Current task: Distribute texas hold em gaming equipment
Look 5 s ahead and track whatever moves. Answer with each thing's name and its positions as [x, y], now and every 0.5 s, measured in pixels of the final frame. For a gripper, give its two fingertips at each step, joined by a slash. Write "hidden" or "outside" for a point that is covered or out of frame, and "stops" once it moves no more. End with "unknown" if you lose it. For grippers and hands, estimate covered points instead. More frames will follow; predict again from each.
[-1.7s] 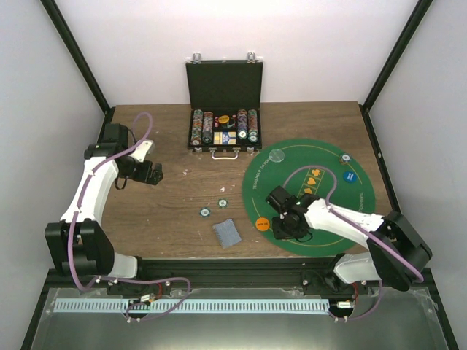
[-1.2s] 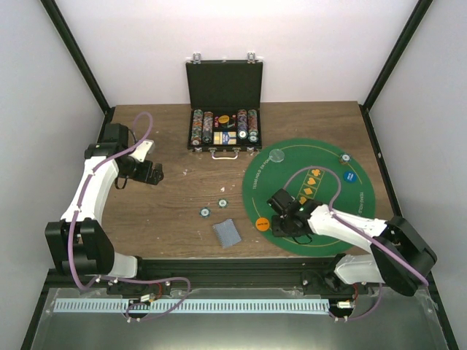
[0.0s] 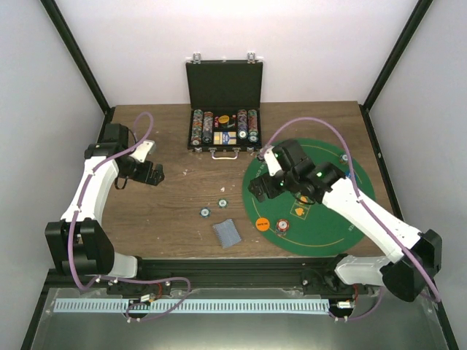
robot's left gripper: [139, 172]/[163, 178] [140, 172]/[163, 178] [140, 173]/[164, 179] [141, 173]/[164, 179] [141, 173]/[164, 179] [141, 173]/[164, 179] [140, 172]/[164, 179] [172, 171]/[187, 186] [219, 207]/[209, 234] [241, 220]/[219, 239] [238, 223]/[216, 239]
robot's right gripper: [249, 189]/[273, 176] [272, 238]/[275, 210] [276, 242]/[276, 216] [281, 241]/[281, 216] [279, 234]/[279, 224] [280, 241]/[279, 219] [243, 168]/[262, 145] [240, 183]/[263, 177] [252, 186]/[274, 184] [261, 192]/[284, 192] [261, 195]/[284, 195]

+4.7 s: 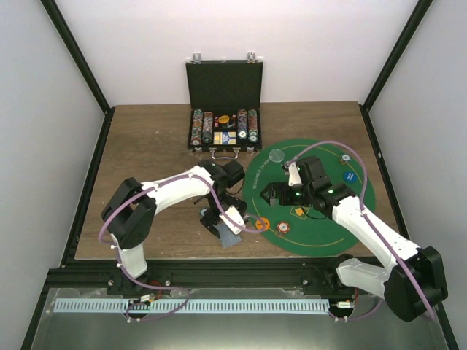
deck of blue-backed cards: [227, 233] [227, 233] [228, 231] [232, 216] [231, 194] [227, 178] stops
robot's left gripper: [241, 220]/[219, 237] [238, 224]/[216, 240] [235, 227]/[219, 239] [234, 222]/[224, 234] [228, 183]/[226, 198] [221, 173]/[222, 188] [221, 172]/[222, 187] [220, 170]/[222, 193] [223, 177]/[223, 193] stops
robot's right gripper: [262, 194]/[284, 194] [261, 195]/[284, 196] [261, 196]/[284, 197] [260, 193]/[283, 194] [247, 182]/[262, 183] [235, 178]/[242, 180] [222, 177]/[226, 179] [221, 179]/[222, 180] [222, 181]/[225, 181] [227, 180]/[232, 180] [231, 178]/[238, 179]

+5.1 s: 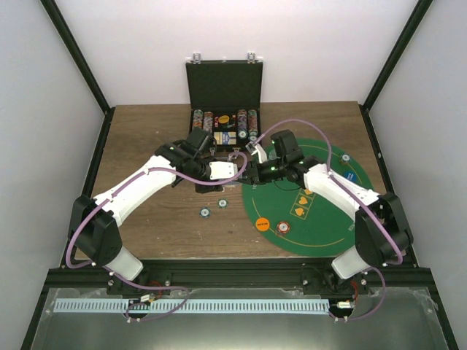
deck of blue-backed cards: [227, 179] [227, 179] [227, 179] [225, 178] [219, 176] [212, 174] stops
blue-backed playing card: [231, 176] [232, 176] [234, 176] [237, 173] [244, 178] [249, 198] [253, 209] stops
robot's left gripper: [221, 176]/[222, 189] [221, 176]/[222, 189] [221, 176]/[222, 190] [219, 177]/[220, 190] [210, 175]/[213, 188] [202, 172]/[206, 184] stops
robot's right gripper: [232, 178]/[238, 178] [236, 176]/[239, 176] [239, 172]/[241, 172] [243, 172]/[243, 172] [261, 161]/[261, 161] [257, 192]/[257, 192] [261, 206]/[261, 206] [253, 190]/[265, 188] [222, 174]/[228, 173] [213, 170]/[219, 171] [215, 172]/[221, 173]

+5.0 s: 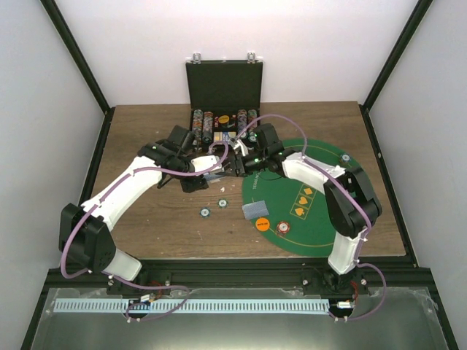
blue-backed playing card: [213, 171] [217, 170] [221, 168] [229, 160] [277, 151] [329, 147] [336, 163] [341, 189] [344, 193] [348, 193] [352, 193]
robot's right gripper: [216, 172]/[222, 173] [219, 170]/[224, 170] [223, 169]/[224, 169] [235, 157]/[235, 157] [298, 145]/[298, 145] [335, 148]/[335, 148] [341, 163]/[341, 163] [344, 188]/[344, 188] [352, 195]/[352, 195] [358, 192]/[358, 191] [357, 189]/[373, 180]

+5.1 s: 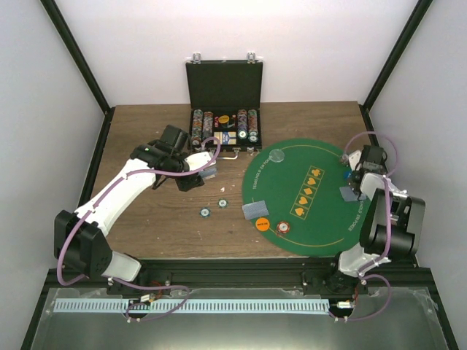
blue-backed playing card: hidden hidden hidden hidden hidden hidden [209, 163] [226, 157] [242, 177] [245, 201] [246, 208]
robot's right gripper: [359, 184]/[379, 173] [348, 113]/[381, 105] [249, 149]/[257, 143] [210, 163]/[217, 160] [205, 166]/[212, 164] [209, 164]/[213, 162] [215, 160]/[215, 160] [228, 154]/[228, 154] [251, 176]/[251, 176] [252, 202]/[252, 202] [254, 205]/[254, 205]

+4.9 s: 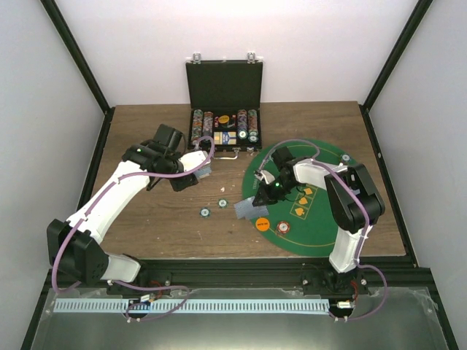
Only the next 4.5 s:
blue-backed playing card: hidden hidden hidden hidden hidden hidden [208, 163] [240, 145] [298, 145] [331, 160]
robot's right gripper: [254, 205]/[254, 205] [256, 205]/[257, 205] [257, 193]/[266, 192] [216, 170]/[221, 169] [207, 164]/[212, 162] [205, 164]/[210, 163] [211, 163]/[213, 163] [230, 153]/[230, 153] [319, 140]/[319, 140] [339, 158]/[339, 158]

